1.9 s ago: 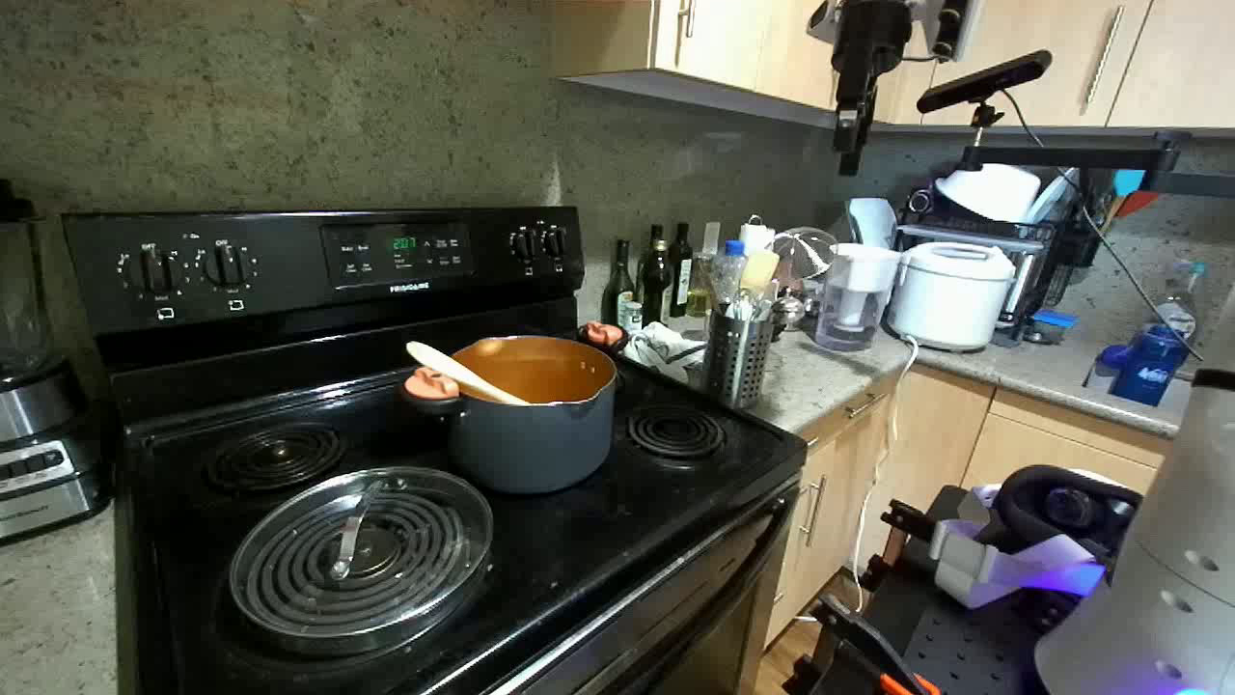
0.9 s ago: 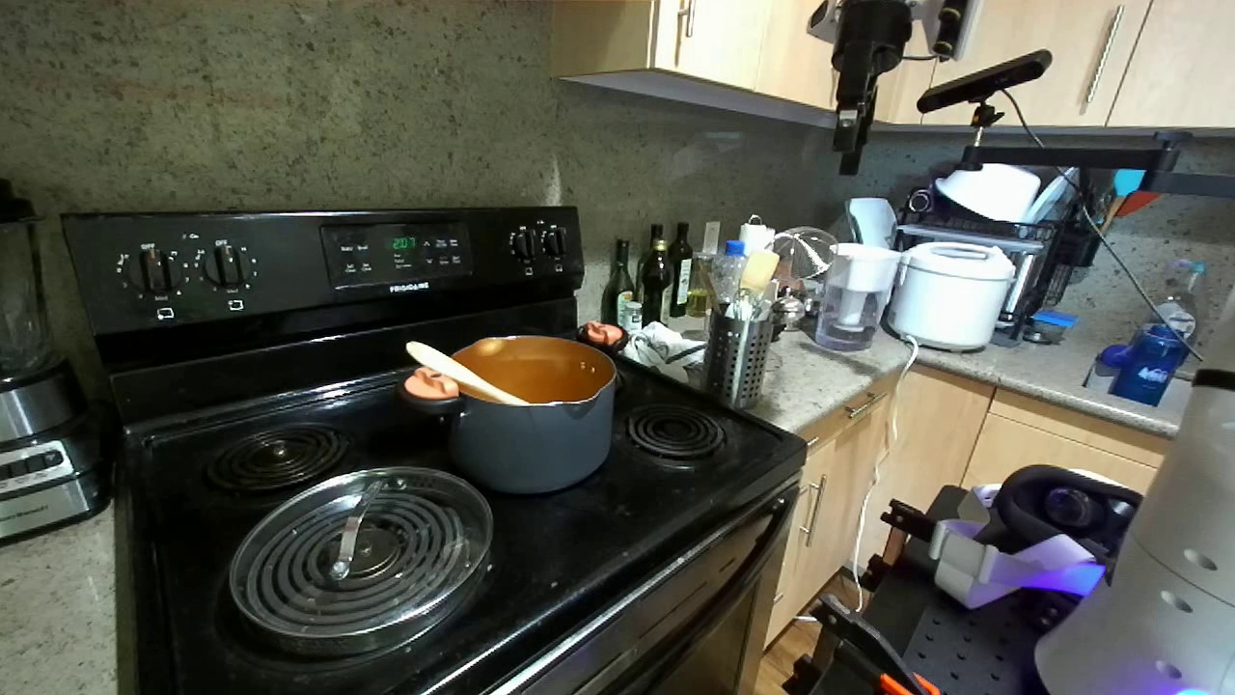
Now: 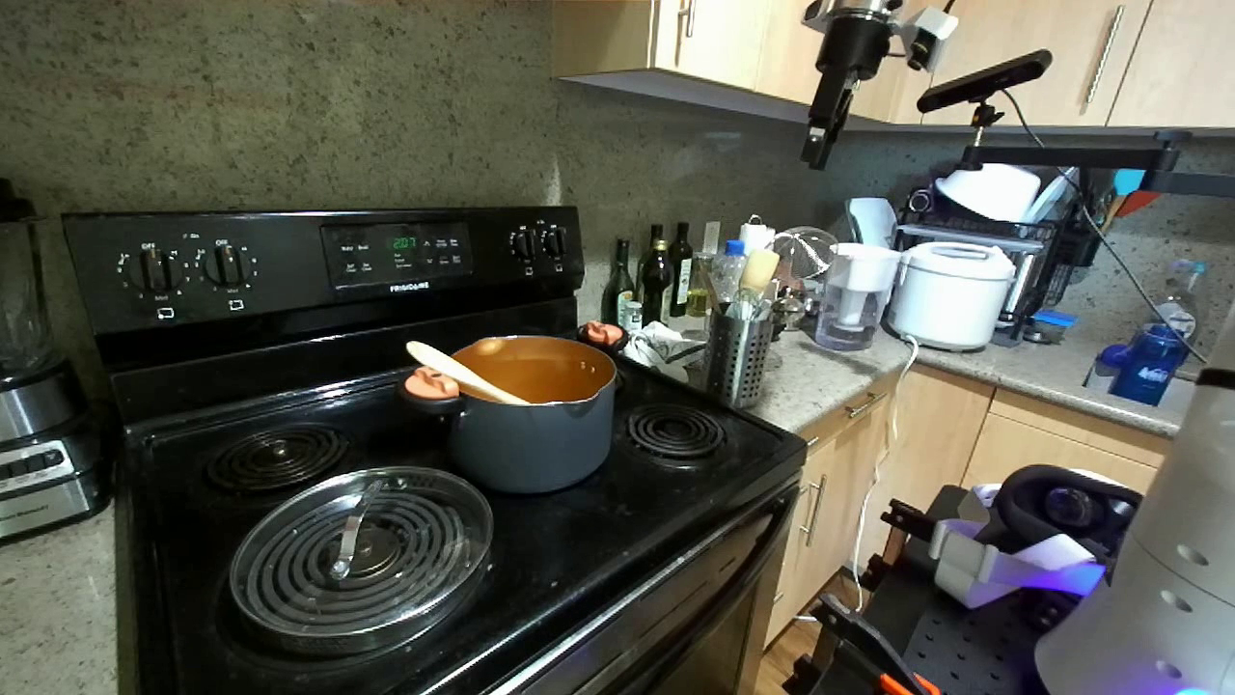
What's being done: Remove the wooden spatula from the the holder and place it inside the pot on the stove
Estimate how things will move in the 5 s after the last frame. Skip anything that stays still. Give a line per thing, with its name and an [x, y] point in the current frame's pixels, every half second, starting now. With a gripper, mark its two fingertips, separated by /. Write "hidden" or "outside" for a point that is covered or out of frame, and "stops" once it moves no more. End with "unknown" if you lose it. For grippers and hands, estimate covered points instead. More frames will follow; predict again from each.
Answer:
gripper: [814, 169]/[808, 163] [829, 179]/[820, 180] [852, 174]/[841, 178] [850, 174]/[839, 178] [840, 183]/[831, 187] [812, 199]/[803, 210] [802, 221]/[794, 236] [795, 219]/[792, 234] [795, 220]/[800, 224] [795, 221]/[800, 225] [773, 207]/[775, 211]

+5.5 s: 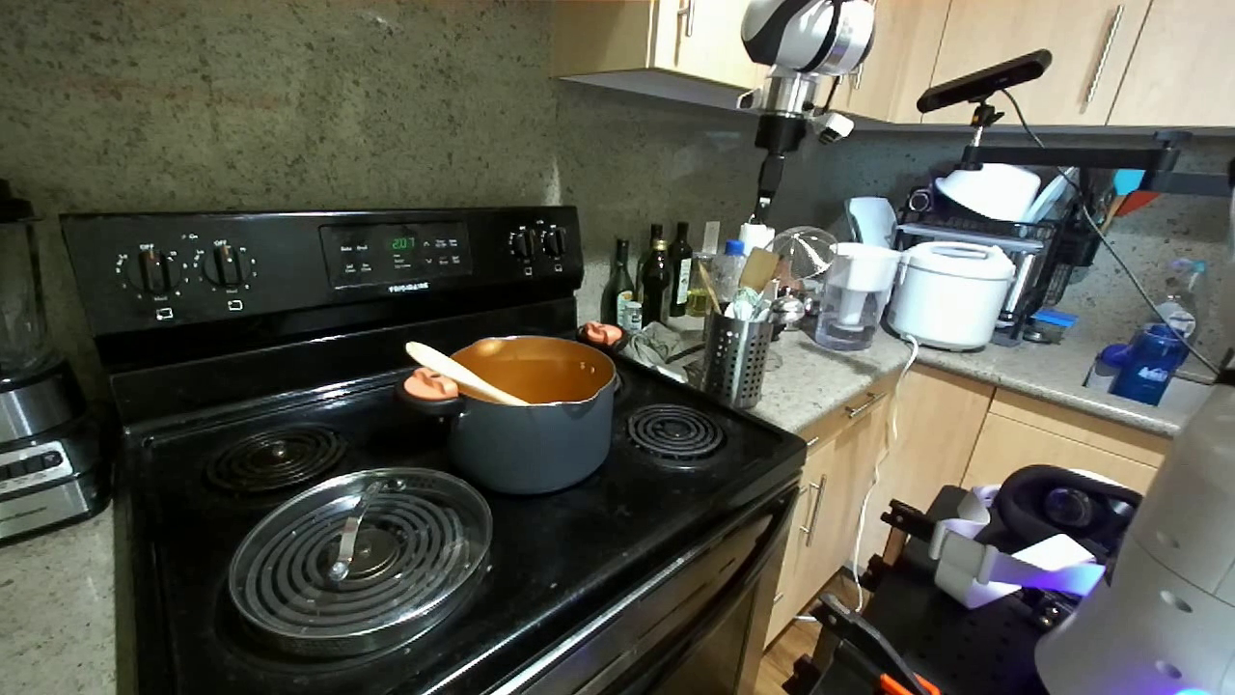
gripper: [759, 216]/[760, 221] [765, 225]/[768, 223] [768, 223]/[770, 221] [772, 228]/[773, 227] [772, 237]/[778, 237] [772, 245]/[780, 245] [772, 250]/[781, 249] [768, 248]/[778, 248] [763, 250]/[774, 251] [762, 254]/[772, 254] [763, 259]/[768, 260]

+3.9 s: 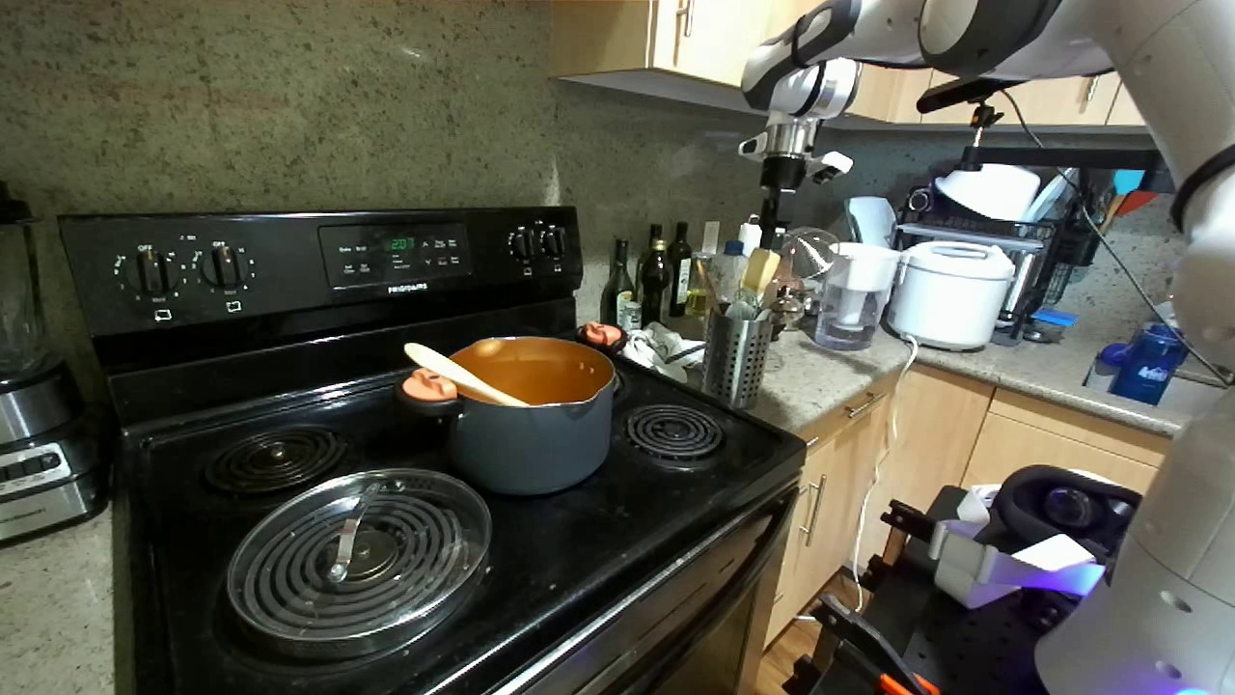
wooden spatula: [743, 317] [744, 316] [744, 315] [744, 311] [743, 292] [746, 256] [748, 226] [746, 205] [744, 190] [744, 180] [742, 172]
gripper: [764, 250]/[775, 250] [762, 254]/[772, 254] [763, 259]/[768, 259] [764, 257]/[764, 257] [762, 237]/[763, 238] [768, 197]/[769, 197] [776, 169]/[777, 169] [777, 147]/[777, 148] [779, 131]/[779, 132] [779, 120]/[779, 121] [778, 111]/[778, 112]

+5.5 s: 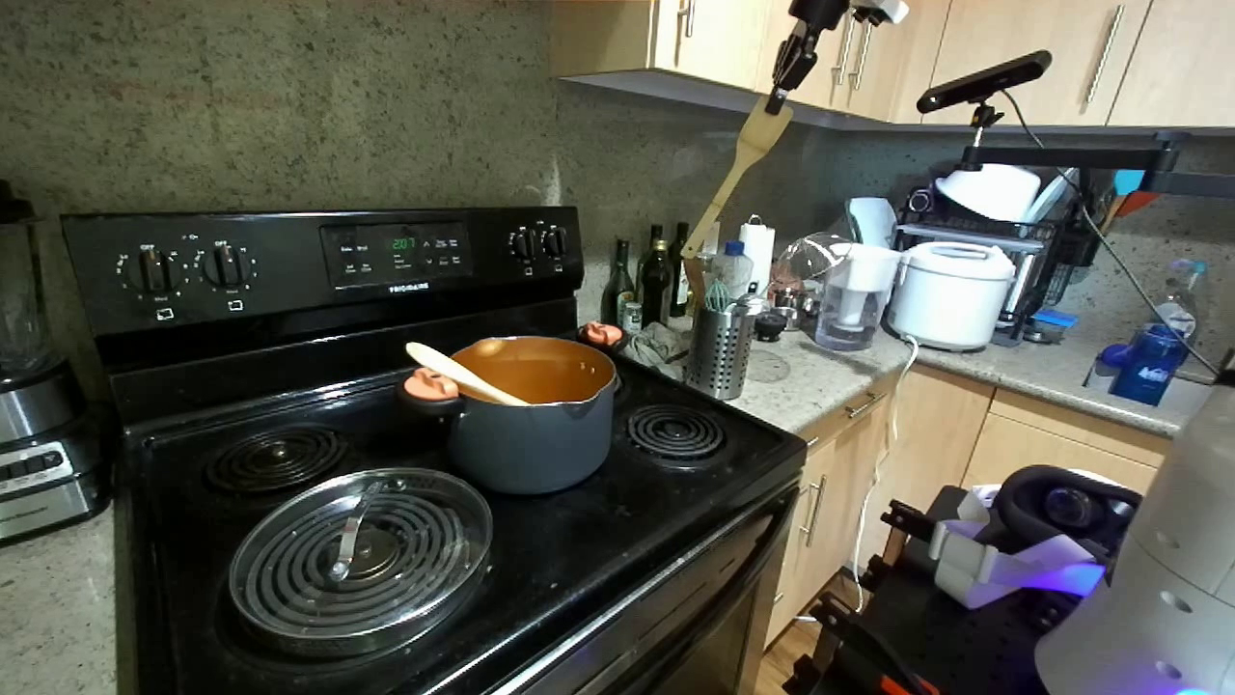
wooden spatula: [733, 172] [731, 169] [729, 168] [726, 170] [710, 174] [687, 173] [682, 169] [671, 163] [666, 177] [663, 205] [664, 238]
gripper: [770, 110]/[771, 111] [767, 107]/[768, 108] [767, 108]/[768, 109] [767, 108]/[768, 109] [747, 109]/[748, 109] [724, 106]/[725, 107] [721, 93]/[723, 94] [715, 81]/[717, 82] [706, 92]/[709, 94] [701, 116]/[704, 117] [700, 157]/[704, 158]

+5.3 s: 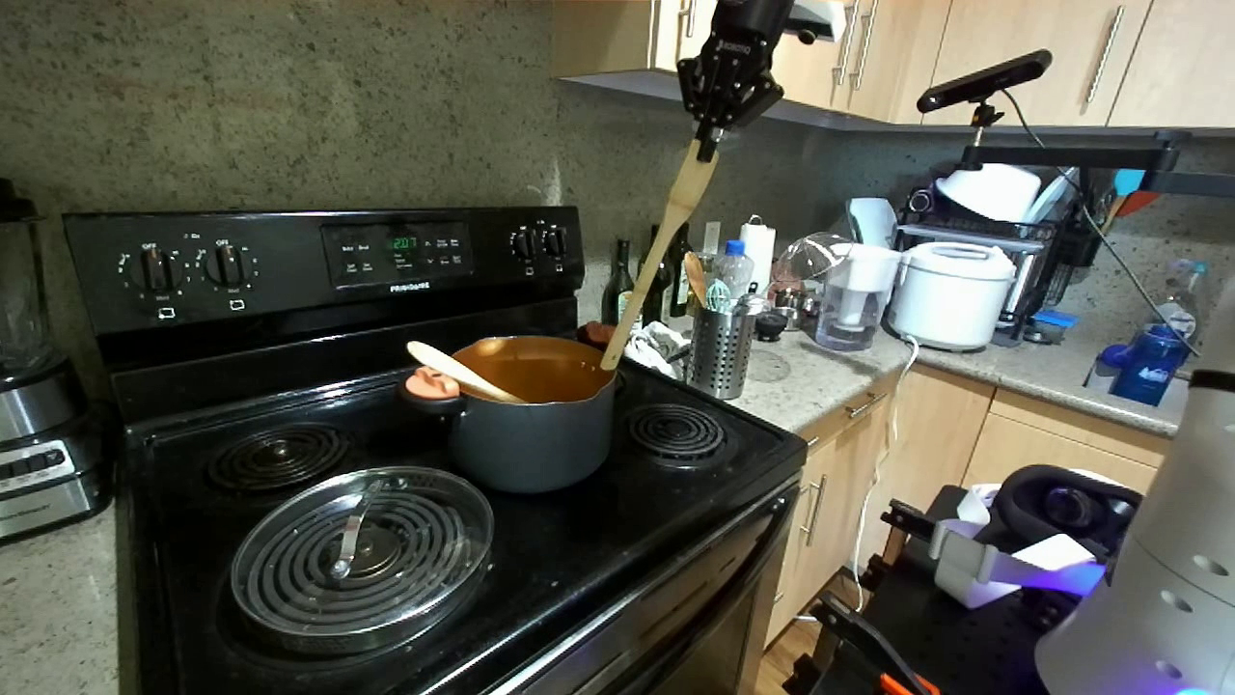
wooden spatula: [660, 243] [642, 239] [629, 232] [629, 250] [623, 257] [617, 259] [611, 272] [609, 305] [609, 325] [611, 365] [577, 390]
gripper: [696, 158]/[700, 160] [678, 155]/[682, 157] [659, 148]/[663, 151] [653, 169]/[657, 171] [650, 175]/[654, 177] [647, 176]/[651, 178] [629, 183]/[634, 185] [628, 212]/[632, 214] [622, 216]/[627, 218] [604, 209]/[640, 220] [587, 195]/[655, 215]

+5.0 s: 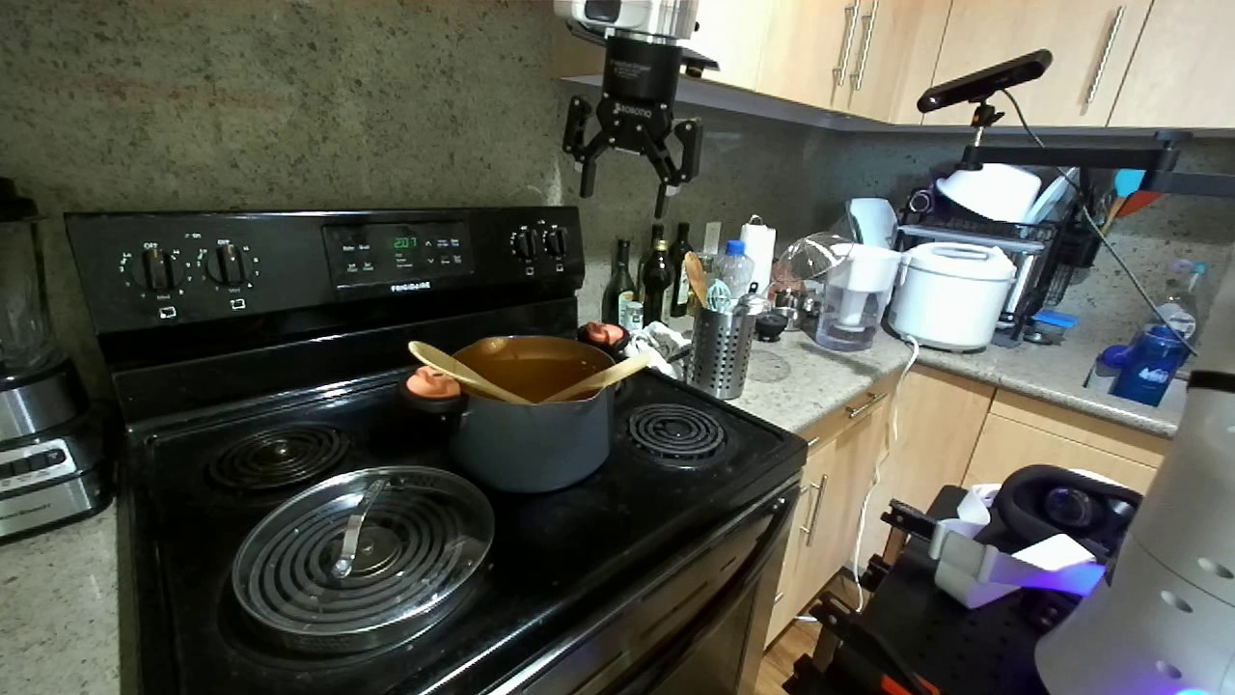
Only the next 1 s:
gripper: [587, 195]/[655, 215] [586, 197]/[655, 216] [572, 223]/[648, 239]

